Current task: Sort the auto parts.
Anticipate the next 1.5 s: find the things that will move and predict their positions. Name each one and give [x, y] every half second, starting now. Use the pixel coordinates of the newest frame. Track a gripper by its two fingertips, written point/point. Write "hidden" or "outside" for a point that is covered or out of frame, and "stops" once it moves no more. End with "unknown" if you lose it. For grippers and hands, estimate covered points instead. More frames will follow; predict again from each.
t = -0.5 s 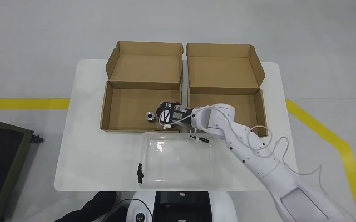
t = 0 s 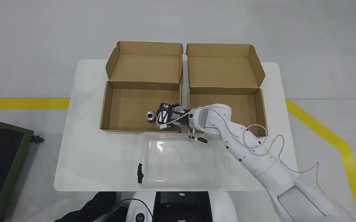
robot's right gripper: [159, 121]/[162, 107] [157, 126]/[164, 98] [160, 125]/[172, 88] [190, 123]/[210, 85]

